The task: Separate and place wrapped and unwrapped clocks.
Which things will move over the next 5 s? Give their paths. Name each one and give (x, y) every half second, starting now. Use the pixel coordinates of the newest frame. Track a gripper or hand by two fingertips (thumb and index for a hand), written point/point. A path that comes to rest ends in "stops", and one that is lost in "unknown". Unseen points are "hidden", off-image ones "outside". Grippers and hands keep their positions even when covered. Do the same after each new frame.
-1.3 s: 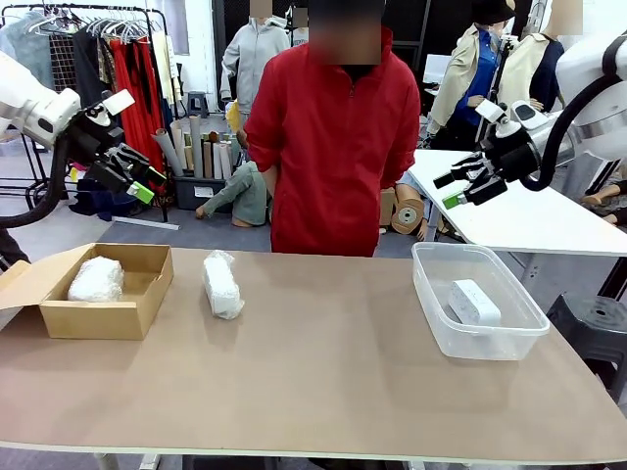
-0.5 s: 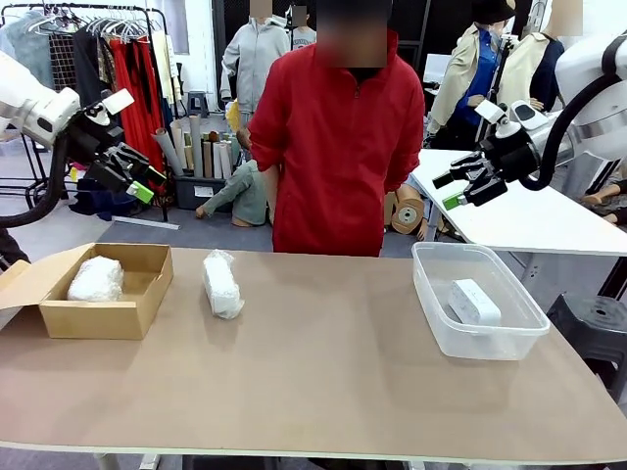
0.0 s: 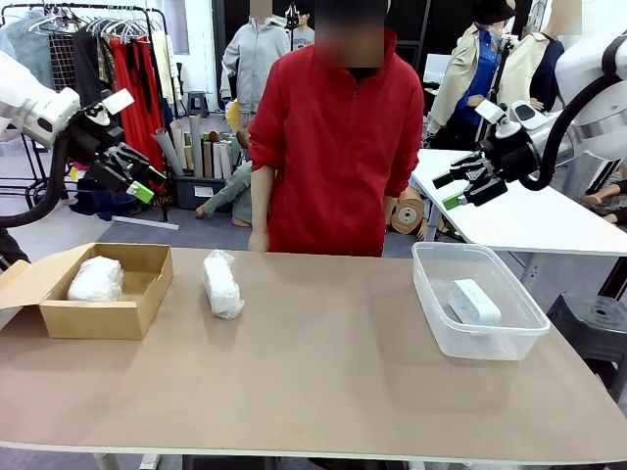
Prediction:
hand on the left: (264, 254)/(256, 262) (258, 245)/(248, 256) (252, 237)/(240, 249) (246, 228)/(232, 243) (246, 230)/(231, 248) (244, 228)/(231, 243) (242, 226)/(230, 241) (241, 224)/(229, 240) (239, 222)/(227, 238) stops

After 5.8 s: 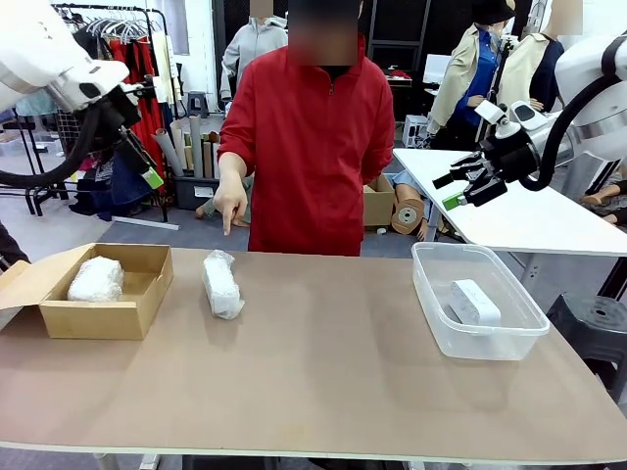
robot's left gripper: (157, 185)/(152, 169) (153, 195)/(142, 175) (150, 197)/(138, 177) (173, 222)/(139, 207) (237, 219)/(195, 215) (265, 242)/(223, 238) (255, 230)/(213, 227) (259, 236)/(217, 234) (268, 241)/(226, 242) (276, 248)/(233, 251) (264, 252)/(224, 256)

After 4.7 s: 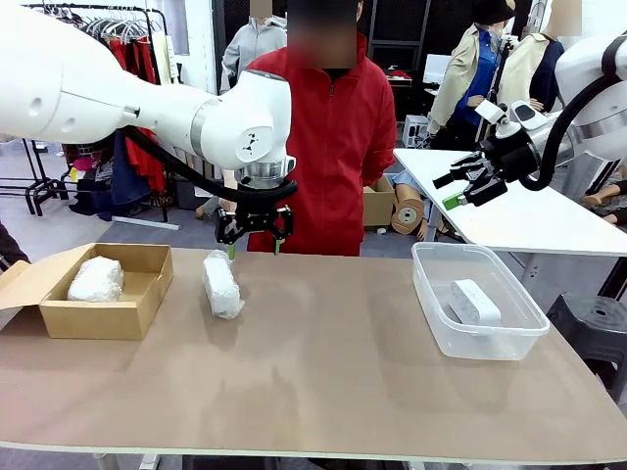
bubble-wrapped clock: (222, 285) (222, 285) (222, 285) (222, 285) (221, 286) (227, 280) (228, 241) (222, 186) (219, 148) stops
robot's left gripper: (275, 252)/(234, 256) (257, 251)/(218, 256) (246, 264)/(208, 270) (239, 274)/(202, 279) (232, 285)/(201, 289) (230, 284)/(209, 286) (249, 242)/(226, 242) (238, 183)/(213, 180) (236, 147)/(211, 145) stops

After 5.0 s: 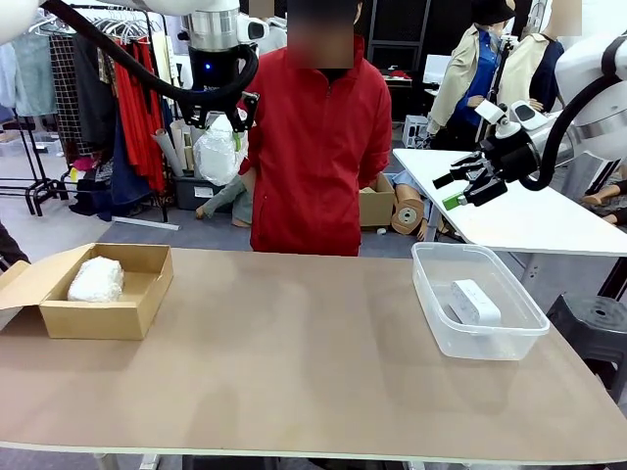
bubble-wrapped clock: (219, 150) (217, 150) (194, 160) (164, 183) (154, 198) (151, 210) (144, 232) (137, 253) (134, 263) (134, 271) (133, 276)
robot's left gripper: (236, 149)/(211, 146) (236, 150)/(211, 147) (213, 155)/(187, 150) (177, 180)/(152, 175) (167, 198)/(143, 193) (168, 203)/(143, 198) (156, 227)/(132, 225) (150, 247)/(127, 246) (146, 258)/(124, 257) (147, 269)/(125, 267) (141, 280)/(118, 278)

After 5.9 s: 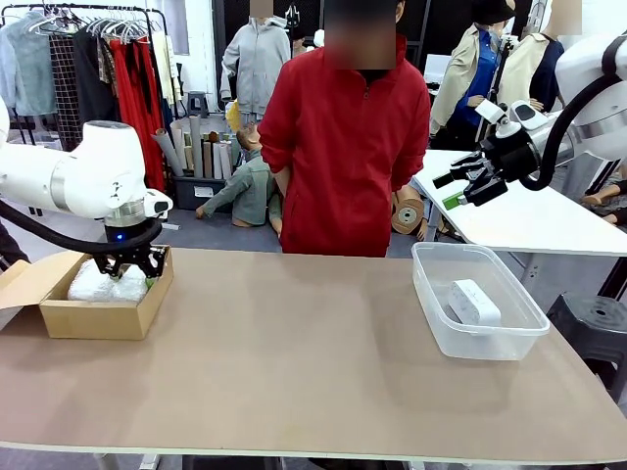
robot's left gripper: (147, 289)/(122, 288) (152, 279)/(110, 276) (153, 257)/(110, 256) (155, 256)/(112, 255) (155, 257)/(112, 255) (155, 257)/(112, 256) (156, 242)/(121, 241) (163, 191)/(146, 187) (162, 176)/(168, 164) (149, 188)/(167, 170) (153, 184)/(170, 166)

